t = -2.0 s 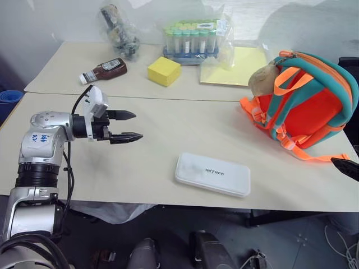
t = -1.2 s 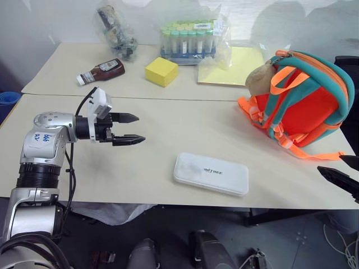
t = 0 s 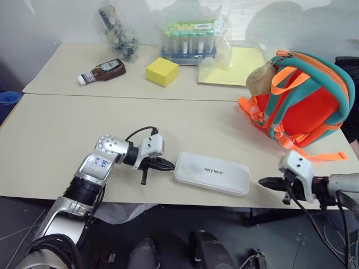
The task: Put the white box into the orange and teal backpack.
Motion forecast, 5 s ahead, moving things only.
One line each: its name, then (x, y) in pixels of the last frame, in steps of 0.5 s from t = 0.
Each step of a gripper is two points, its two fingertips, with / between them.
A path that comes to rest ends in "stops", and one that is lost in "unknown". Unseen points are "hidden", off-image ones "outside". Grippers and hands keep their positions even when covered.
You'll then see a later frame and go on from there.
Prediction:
white box: (212, 174) (213, 171) (216, 169) (216, 169) (214, 166) (210, 153) (183, 128) (160, 107) (146, 86) (165, 68) (185, 90)
orange and teal backpack: (303, 101) (303, 101) (303, 101) (303, 101) (303, 101) (303, 101) (302, 99) (301, 95) (287, 96) (259, 118) (263, 129)
beige plush zipper charm: (263, 80) (263, 80) (263, 80) (263, 80) (263, 80) (263, 80) (263, 78) (263, 73) (241, 85) (223, 119) (230, 130)
left gripper: (174, 166)/(174, 168) (176, 171)/(176, 174) (155, 168)/(159, 174) (177, 163)/(179, 162) (195, 167)/(198, 165) (194, 155)/(197, 152) (168, 133)/(171, 130) (146, 115)/(149, 112) (132, 98)/(135, 94) (142, 87)/(146, 82) (161, 101)/(165, 101)
right gripper: (258, 182)/(260, 180) (248, 173)/(248, 170) (252, 175)/(255, 173) (252, 173)/(252, 170) (248, 172)/(248, 169) (252, 166)/(258, 160) (262, 135)/(276, 128) (259, 97)/(275, 92) (234, 105)/(250, 100) (242, 137)/(250, 128) (254, 144)/(260, 135)

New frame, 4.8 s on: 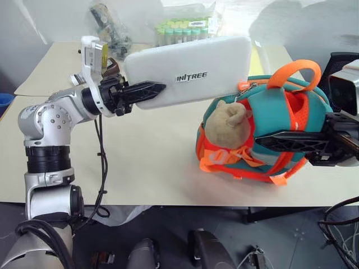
white box: (188, 72) (179, 115) (229, 127) hidden hidden hidden hidden hidden hidden hidden hidden
orange and teal backpack: (264, 126) (263, 133) (266, 134) (261, 134) (265, 133) (265, 133) (265, 133) (267, 132) (266, 132) (265, 132) (256, 132)
beige plush zipper charm: (228, 125) (233, 138) (230, 139) (222, 135) (221, 130) (222, 133) (223, 131) (227, 128) (233, 129) (226, 126) (173, 133)
left gripper: (163, 90)/(167, 86) (159, 118)/(162, 123) (211, 121)/(209, 133) (209, 108)/(205, 132) (220, 108)/(215, 141) (230, 115)/(230, 137) (211, 112)/(211, 115) (215, 118)/(209, 146) (236, 118)/(235, 151) (218, 117)/(221, 136) (168, 123)/(165, 138)
right gripper: (255, 140)/(261, 132) (252, 150)/(258, 141) (246, 155)/(254, 145) (241, 158)/(250, 148) (237, 155)/(247, 146) (233, 152)/(244, 143) (240, 154)/(249, 145) (242, 150)/(251, 142) (235, 150)/(246, 142) (238, 150)/(248, 141) (241, 155)/(251, 146)

